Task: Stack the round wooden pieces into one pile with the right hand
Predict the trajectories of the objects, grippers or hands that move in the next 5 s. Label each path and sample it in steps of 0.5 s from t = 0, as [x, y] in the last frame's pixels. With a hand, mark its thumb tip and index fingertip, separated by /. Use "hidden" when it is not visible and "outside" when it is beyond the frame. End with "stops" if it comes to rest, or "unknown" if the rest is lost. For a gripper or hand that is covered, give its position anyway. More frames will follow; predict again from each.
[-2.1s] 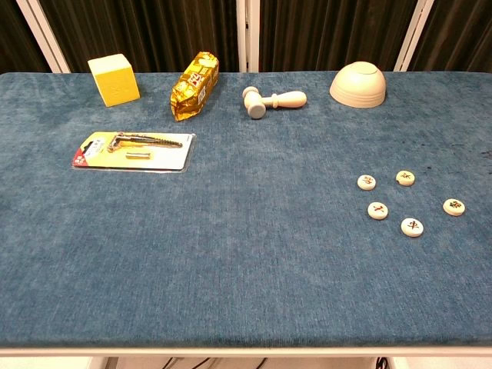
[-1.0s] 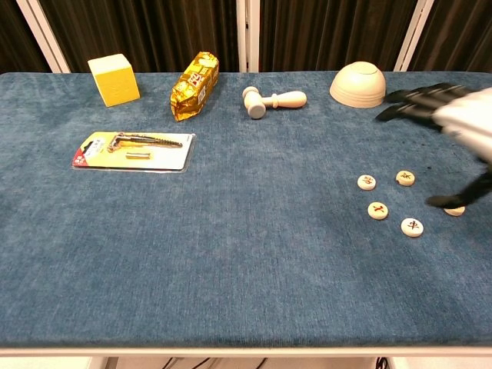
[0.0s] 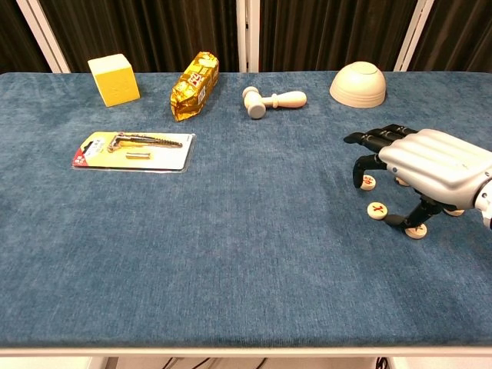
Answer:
round wooden piece with simple red character: [377, 211] [375, 209] [382, 208] [409, 206] [424, 224] [417, 224] stops
right robot hand: [385, 219]/[357, 186] [383, 218]/[365, 200] [389, 218]/[374, 200] [416, 216]/[401, 197] [432, 234]/[414, 216] [431, 231]/[407, 208] [456, 217]/[425, 181] [480, 218]/[451, 175] [464, 221]/[441, 191] [460, 214]/[443, 194] [457, 207]/[444, 191]

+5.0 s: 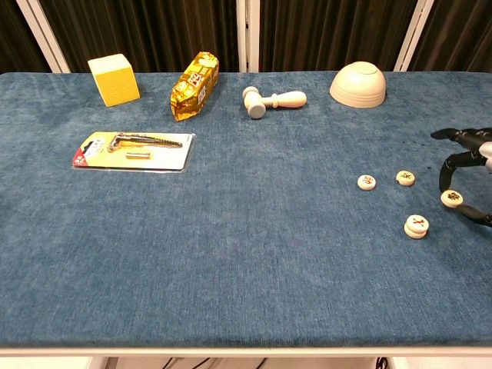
round wooden piece with dense black character: [452, 198] [430, 210] [421, 219] stops
round wooden piece with dense red character: [367, 182] [367, 182] [367, 182] [367, 182] [367, 182] [367, 182] [367, 182] [364, 180] [364, 180] [366, 170] [405, 186]
right robot hand: [457, 207]/[444, 191] [438, 219]/[420, 202] [430, 228]/[412, 212] [430, 228]/[411, 211] [434, 200]/[411, 176] [391, 183]/[371, 161] [370, 185]/[351, 167] [374, 185]/[356, 165] [371, 189]/[354, 169] [371, 177]/[358, 162] [412, 195]/[395, 179]

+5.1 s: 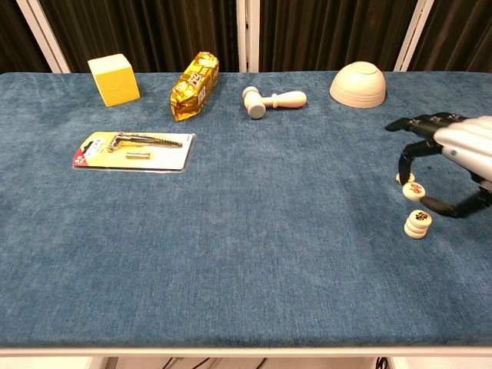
round wooden piece with dense red character: [414, 191] [425, 208] [426, 214] stops
chipped round wooden piece with black character: [405, 178] [405, 178] [405, 178] [405, 178] [405, 178] [405, 178] [405, 178] [407, 178] [423, 162] [440, 189] [432, 204]
right robot hand: [421, 199]/[404, 183] [434, 216]/[414, 200] [435, 222]/[415, 206] [440, 206]/[417, 184] [443, 183]/[416, 154] [423, 187]/[402, 162] [411, 188]/[395, 168] [412, 186]/[400, 173] [429, 171]/[413, 156] [448, 199]/[428, 183] [440, 214]/[420, 198]

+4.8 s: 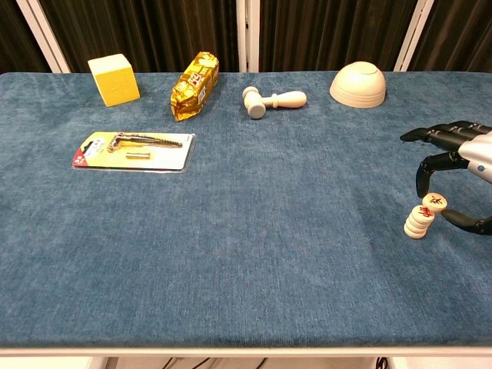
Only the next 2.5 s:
chipped round wooden piece with black character: [434, 202] [429, 207] [423, 207] stops
right robot hand: [442, 212]/[422, 197] [437, 217]/[417, 201] [435, 219]/[410, 200] [439, 220]/[411, 197] [444, 218]/[414, 193] [450, 205]/[412, 168]

